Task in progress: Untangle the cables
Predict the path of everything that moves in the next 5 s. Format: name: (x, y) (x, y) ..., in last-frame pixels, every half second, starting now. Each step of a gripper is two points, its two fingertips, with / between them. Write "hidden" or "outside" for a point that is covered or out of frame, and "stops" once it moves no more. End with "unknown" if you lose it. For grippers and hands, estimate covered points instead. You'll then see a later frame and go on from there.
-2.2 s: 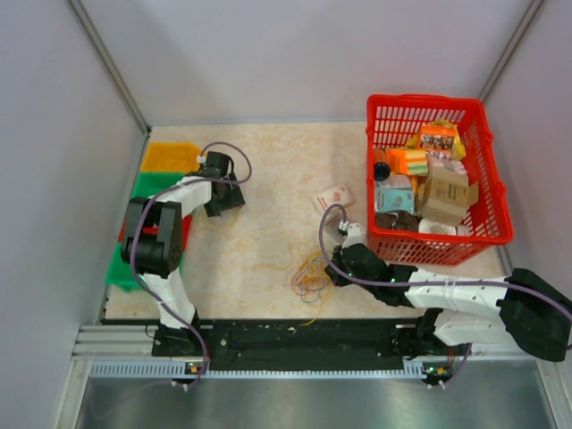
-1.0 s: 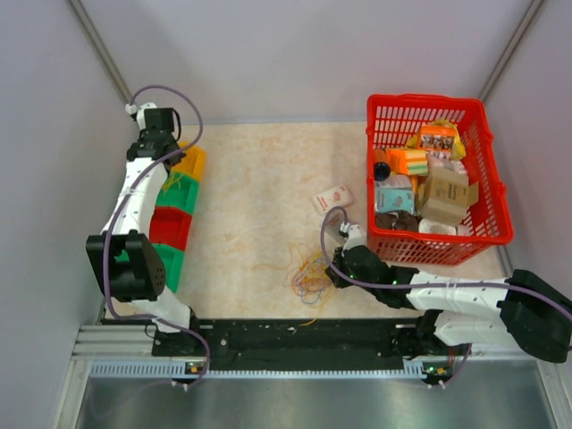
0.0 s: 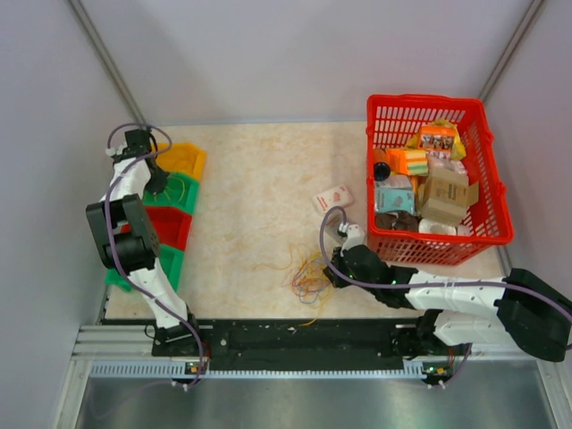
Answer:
yellow cable: (302, 268) (301, 270) (299, 273) (296, 269) (287, 248) (228, 206) (144, 153) (174, 153) (198, 160) (192, 159) (229, 197)
blue cable: (312, 282) (310, 284) (308, 287) (305, 285) (303, 269) (302, 257) (274, 256) (252, 265) (256, 260) (251, 263) (286, 248)
red-orange cable: (308, 280) (306, 282) (303, 285) (302, 286) (302, 279) (294, 271) (291, 278) (281, 285) (281, 286) (282, 287) (292, 275)
yellow cable: (313, 284) (312, 286) (310, 290) (307, 293) (307, 289) (302, 286) (300, 289) (293, 287) (294, 289) (297, 291) (296, 287)
light orange cable: (304, 271) (303, 273) (302, 278) (301, 280) (300, 272) (290, 267) (286, 272) (275, 268) (278, 271) (281, 276) (285, 266)
robot's left gripper: (161, 190)/(161, 190) (182, 192)/(201, 175) (280, 258)/(296, 261) (299, 257)/(306, 258) (268, 216)/(268, 216) (125, 125)/(125, 125) (40, 67)/(40, 67) (120, 68)/(120, 68) (140, 74)/(140, 74) (135, 75)/(135, 75) (154, 114)/(154, 114)
robot's right gripper: (324, 270)/(325, 270) (322, 271)/(322, 271) (315, 272)/(315, 272) (314, 272)/(314, 271) (319, 270)/(320, 270) (319, 262)/(319, 262) (319, 267)/(336, 265) (292, 274)/(312, 255) (265, 265)/(277, 249) (245, 268)/(252, 261) (267, 253)/(267, 253)

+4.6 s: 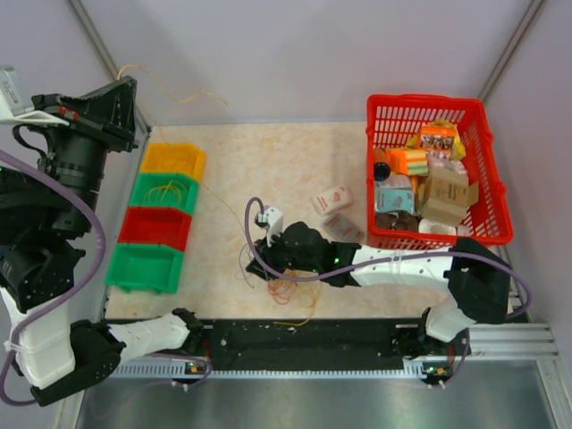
yellow cable: (191, 159) (243, 212) (252, 219) (176, 228) (133, 242) (208, 249) (226, 267) (222, 271) stops
blue cable: (250, 263) (299, 242) (314, 213) (358, 172) hidden (331, 168) (334, 171) (318, 185) (302, 199) (228, 197) (173, 216)
red-orange cable: (282, 288) (296, 270) (319, 258) (335, 246) (306, 257) (296, 261) stops
yellow cable: (297, 291) (295, 285) (320, 277) (321, 275) (316, 275) stops
light orange cable: (281, 276) (287, 263) (318, 250) (327, 252) (295, 255) (284, 257) stops
robot's left gripper: (133, 76)/(133, 76) (197, 154)/(197, 154) (189, 223)/(189, 223) (145, 232)/(145, 232) (75, 246)/(75, 246) (237, 201)/(237, 201) (289, 228)/(293, 230) (277, 197)/(296, 215) (291, 191)/(305, 204) (218, 178)/(218, 178) (146, 196)/(146, 196)
robot's right gripper: (247, 268)/(251, 264) (280, 226)/(280, 226) (311, 167)/(312, 167) (419, 129)/(420, 129) (431, 118)/(431, 118) (352, 124)/(352, 124) (330, 143)/(330, 143) (308, 156)/(308, 156) (289, 171)/(289, 171) (289, 181)/(310, 175) (301, 212)/(324, 204)

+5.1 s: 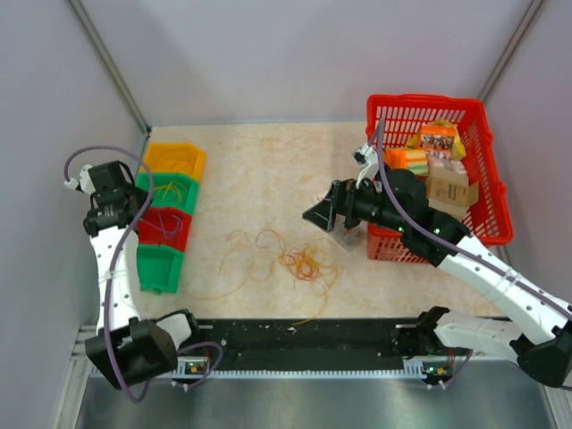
yellow cable: (222, 270) (222, 270) (222, 270) (222, 270) (222, 270) (222, 270) (230, 264) (192, 198) (165, 183) (157, 182) (161, 184)
red-orange cable: (296, 261) (296, 261) (296, 261) (297, 261) (300, 263) (302, 264) (305, 264) (307, 264) (309, 266) stops
light orange cable: (284, 257) (284, 257) (284, 257) (284, 257) (288, 258) (290, 258) (294, 258) (296, 259) stops
robot's left gripper: (147, 200)/(147, 200) (142, 211)/(142, 211) (159, 224)/(174, 199) (249, 259)/(259, 257) (244, 269)/(256, 266) (249, 268)/(249, 268) (245, 248)/(245, 248) (180, 137)/(180, 137) (161, 121)/(161, 121) (160, 136)/(160, 136) (165, 152)/(165, 152)
robot's right gripper: (303, 214)/(325, 207) (303, 223)/(324, 216) (273, 263)/(294, 250) (274, 261)/(291, 252) (285, 269)/(294, 267) (290, 265)/(295, 265) (300, 261)/(303, 261) (302, 263)/(304, 263) (302, 268)/(305, 268) stops

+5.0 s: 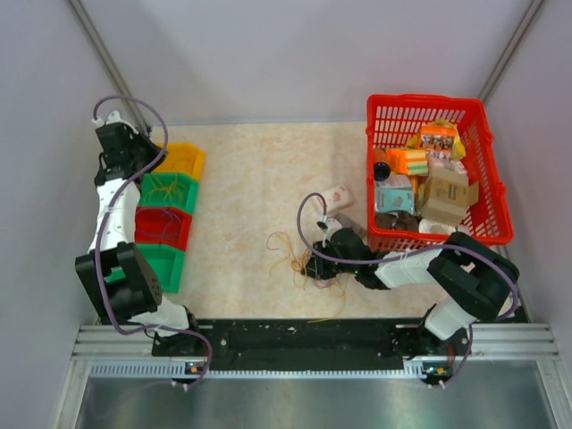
red-orange cable: (311, 267) (311, 267) (311, 267) (311, 267) (309, 267) (303, 258) (307, 256) (310, 256) (292, 244) (278, 229) (276, 212)
yellow cable: (320, 279) (320, 279) (320, 279) (320, 279) (320, 279) (322, 277) (323, 277) (322, 278) (310, 279) (290, 270) (286, 261)
light orange cable: (298, 262) (298, 262) (298, 262) (298, 262) (298, 262) (298, 259) (305, 259) (305, 263) (291, 258) (276, 248) (278, 246)
robot's left gripper: (165, 153)/(165, 153) (164, 179)/(164, 179) (172, 191)/(172, 191) (160, 189)/(166, 167) (222, 193)/(234, 188) (243, 243)/(257, 242) (290, 263)/(298, 274) (310, 242)/(314, 245) (290, 225)/(290, 225) (283, 200)/(283, 200) (284, 191)/(284, 191)
robot's right gripper: (302, 271)/(305, 271) (302, 271)/(305, 271) (302, 271)/(304, 270) (301, 271)/(304, 270) (298, 272)/(298, 272) (295, 253)/(295, 253) (299, 245)/(299, 245) (296, 234)/(296, 234) (311, 229)/(331, 220) (283, 257)/(297, 245) (287, 236)/(287, 236)

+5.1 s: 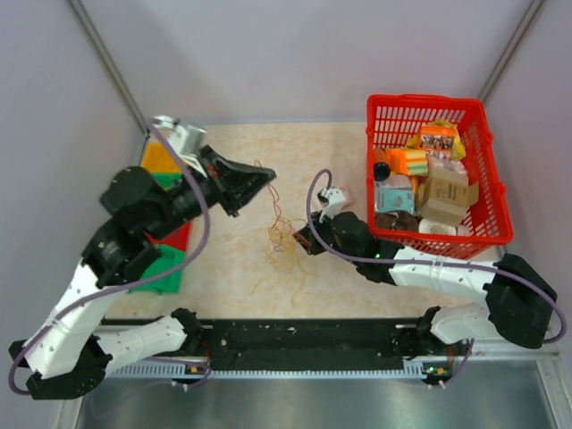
red-orange cable: (276, 207) (219, 183) (239, 148) (158, 78) (205, 117) (244, 165) (244, 194) (250, 206) (249, 206) (217, 221) (160, 247)
yellow cable: (286, 259) (286, 284) (277, 275) (272, 268) (271, 266) (275, 264) stops
light orange cable: (280, 246) (273, 275) (270, 246) (267, 255) (266, 255) (273, 253) stops
robot's left gripper: (273, 170)/(273, 170) (191, 106)/(191, 106) (226, 81)/(226, 81) (113, 38)/(113, 38) (204, 90)/(204, 90) (229, 142)/(229, 142) (246, 172)/(246, 172) (244, 194)/(266, 193) (250, 197)/(262, 196) (219, 197)/(219, 197) (121, 247)/(121, 247)
robot's right gripper: (294, 235)/(294, 235) (306, 255)/(319, 250) (273, 251)/(287, 229) (291, 245)/(293, 244) (282, 254)/(299, 244) (292, 268)/(308, 256) (294, 273)/(310, 262) (296, 275)/(312, 264) (298, 277)/(313, 266) (297, 276)/(313, 264) (297, 282)/(310, 269)

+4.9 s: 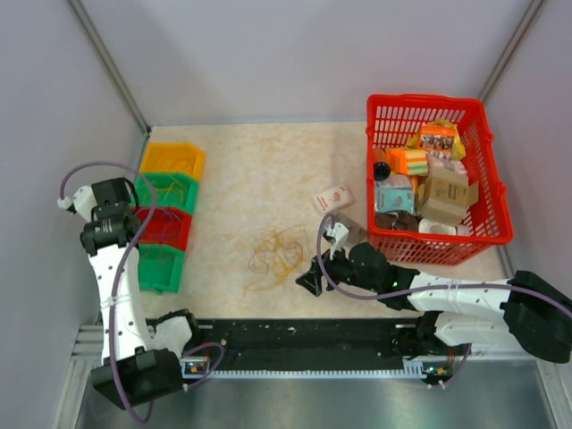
red-orange cable: (159, 241) (163, 264) (166, 266) (166, 266) (165, 267) (167, 261) (145, 264) (145, 264) (145, 264) (145, 264) hidden
yellow cable: (275, 264) (275, 264) (275, 264) (275, 264) (275, 264) (275, 264) (275, 264) (275, 264) (275, 264) (275, 264) (281, 246)
robot's left gripper: (130, 238)/(130, 238) (139, 265)/(139, 265) (129, 271)/(142, 240) (184, 257)/(202, 248) (187, 254)/(193, 252) (175, 236)/(175, 236) (134, 262)/(134, 262) (159, 239)/(175, 215) (265, 261)/(284, 259) (288, 274)/(292, 276) (282, 219)/(282, 219)
robot's right gripper: (297, 279)/(310, 267) (295, 281)/(308, 268) (295, 282)/(308, 268) (296, 282)/(309, 269) (297, 281)/(310, 268) (298, 281)/(310, 268) (299, 286)/(311, 272) (297, 280)/(312, 268) (287, 265)/(302, 260) (313, 243)/(329, 243) (303, 252)/(320, 243)

